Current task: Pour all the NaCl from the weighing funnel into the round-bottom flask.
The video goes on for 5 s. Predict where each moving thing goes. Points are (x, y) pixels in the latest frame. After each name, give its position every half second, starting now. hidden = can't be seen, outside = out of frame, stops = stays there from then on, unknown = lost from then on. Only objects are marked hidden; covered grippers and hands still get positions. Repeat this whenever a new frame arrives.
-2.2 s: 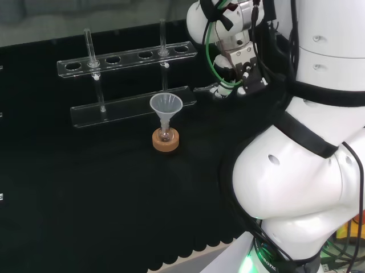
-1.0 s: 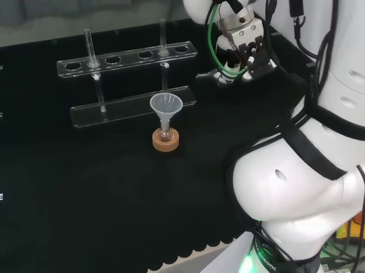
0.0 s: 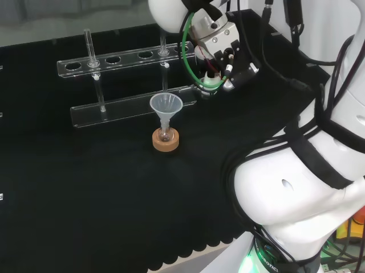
glass weighing funnel: (201, 88) (198, 91) (195, 93) (194, 93) (193, 92) (193, 91) stops
robot's hand: (209, 87) (205, 90) (204, 92) (203, 92) (202, 92) (202, 90) (201, 88) stops

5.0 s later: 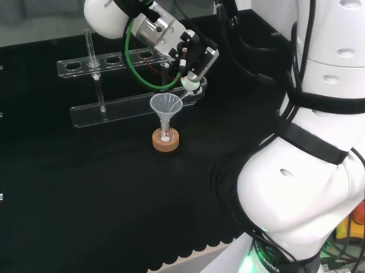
glass weighing funnel: (193, 89) (192, 88) (191, 87) (190, 87) (189, 86) (189, 86) (188, 86) stops
robot's hand: (201, 85) (199, 84) (197, 84) (197, 84) (196, 84) (195, 84) (195, 83) stops

